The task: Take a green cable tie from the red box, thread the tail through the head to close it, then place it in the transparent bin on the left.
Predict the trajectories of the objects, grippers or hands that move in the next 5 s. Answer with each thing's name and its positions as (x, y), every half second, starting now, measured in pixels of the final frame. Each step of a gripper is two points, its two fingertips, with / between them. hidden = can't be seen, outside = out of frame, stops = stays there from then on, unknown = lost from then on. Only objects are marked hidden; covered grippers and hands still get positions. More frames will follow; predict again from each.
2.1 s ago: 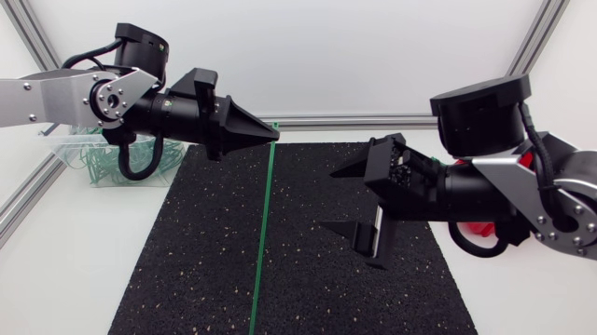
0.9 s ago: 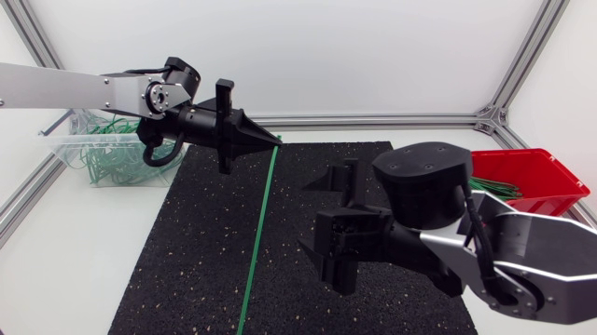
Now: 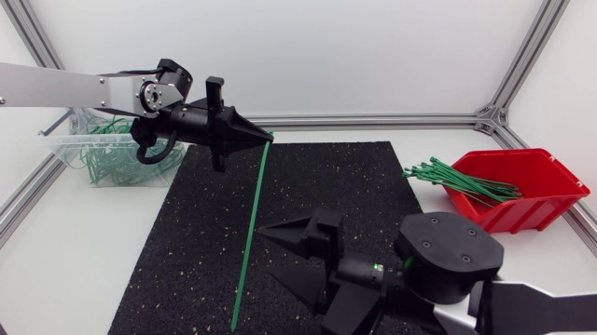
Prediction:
green cable tie: (252, 231) (248, 229) (246, 231) (255, 226) (264, 222) (274, 217) (280, 210) (279, 208) (283, 211) (287, 213) (294, 217)
left gripper: (273, 137)/(271, 140) (269, 137)/(267, 140) (267, 140)/(265, 143) (269, 151)/(267, 155) (270, 163)/(269, 167) (276, 173)/(275, 176) (283, 174)/(282, 176) (283, 167)/(282, 170) (285, 160)/(284, 163) (288, 152)/(287, 156) (292, 148)/(291, 152)
right gripper: (256, 231)/(268, 269) (234, 268)/(246, 289) (230, 282)/(232, 287) (240, 274)/(242, 278) (250, 266)/(252, 269) (265, 256)/(266, 260) (278, 245)/(279, 248) (278, 237)/(278, 240) (279, 236)/(281, 241) (280, 234)/(283, 241) (285, 233)/(289, 240)

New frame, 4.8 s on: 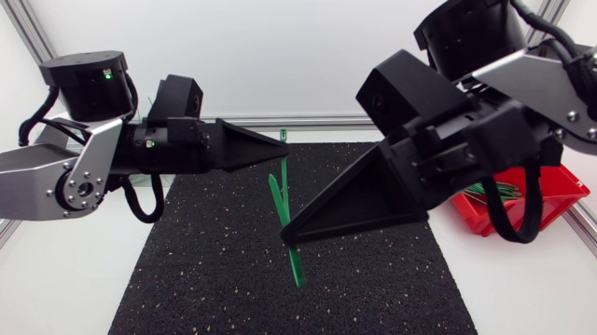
green cable tie: (289, 215) (302, 219) (314, 223) (321, 223) (317, 211) (312, 189) (308, 179) (305, 175) (304, 176) stops
left gripper: (289, 148)/(288, 152) (297, 147)/(296, 151) (305, 147)/(304, 151) (310, 142)/(309, 147) (305, 136)/(304, 140) (298, 133)/(297, 137) (295, 131)/(294, 136) stops
right gripper: (281, 234)/(285, 241) (292, 231)/(297, 239) (304, 228)/(309, 237) (309, 221)/(314, 232) (298, 193)/(304, 202) (291, 146)/(297, 153) (287, 135)/(293, 141) (285, 132)/(291, 138) (285, 130)/(290, 135) stops

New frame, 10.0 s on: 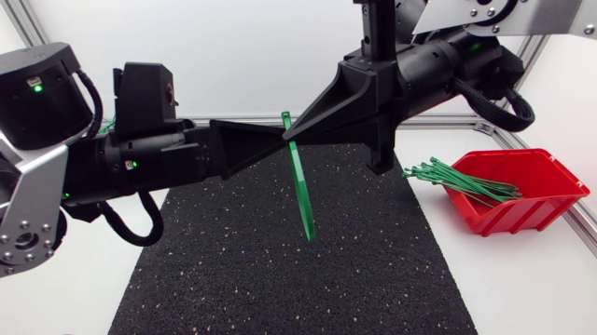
green cable tie: (299, 177) (299, 177) (299, 175) (299, 175) (299, 174) (298, 174) (300, 174) (301, 175) (302, 177) (304, 185) (311, 191)
left gripper: (292, 135)/(291, 140) (292, 135)/(291, 140) (293, 135)/(292, 140) (292, 135)/(291, 139) (292, 134)/(291, 139) (291, 134)/(290, 139) (292, 134)/(291, 139) (294, 134)/(293, 139) (296, 136)/(295, 140) (300, 145)/(298, 145) (304, 152)/(301, 148)

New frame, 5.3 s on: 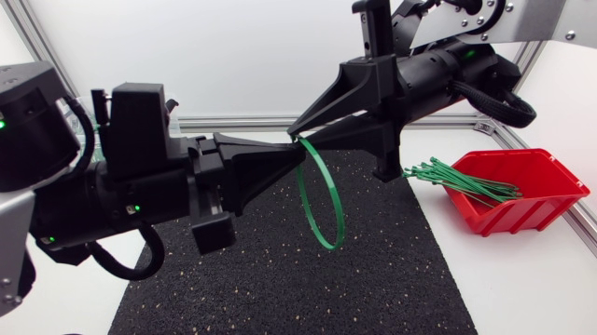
green cable tie: (319, 192) (319, 195) (320, 197) (320, 199) (319, 200) (319, 201) (318, 201) (316, 200) (286, 182) (213, 138) (140, 93)
left gripper: (306, 154)/(303, 149) (310, 158)/(307, 154) (312, 162)/(310, 158) (312, 163)/(310, 159) (312, 164)/(310, 160) (312, 165)/(310, 161) (311, 168)/(308, 164) (309, 173)/(306, 169) (278, 156)/(275, 153) (199, 112)/(199, 111) (121, 68)/(123, 69)
right gripper: (287, 131)/(298, 142) (311, 107)/(316, 132) (285, 125)/(298, 149) (287, 128)/(298, 145) (290, 131)/(297, 142) (293, 134)/(296, 139) (292, 136)/(295, 141) (287, 143)/(291, 148) (296, 145)/(303, 150) (319, 143)/(337, 153) (342, 142)/(370, 156)

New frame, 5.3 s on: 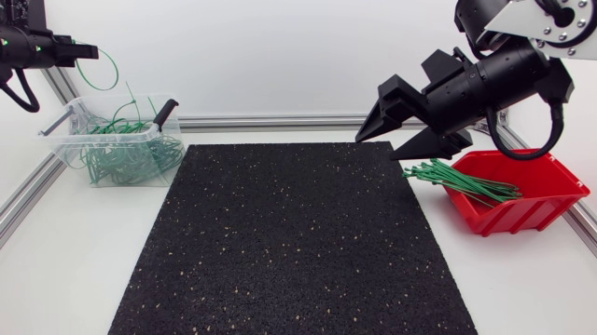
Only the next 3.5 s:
green cable tie: (96, 66) (117, 115) (118, 121) stops
left gripper: (75, 42)/(77, 44) (73, 72)/(109, 76) (72, 72)/(114, 73) (71, 103)/(116, 102) (72, 141)/(118, 141) (72, 176)/(118, 176) (68, 194)/(115, 194) (67, 202)/(116, 201)
right gripper: (355, 141)/(390, 157) (368, 145)/(404, 159) (415, 131)/(451, 142) (460, 147)/(503, 150) (473, 165)/(520, 168) (481, 182)/(530, 185) (477, 194)/(526, 195) (471, 200)/(520, 200)

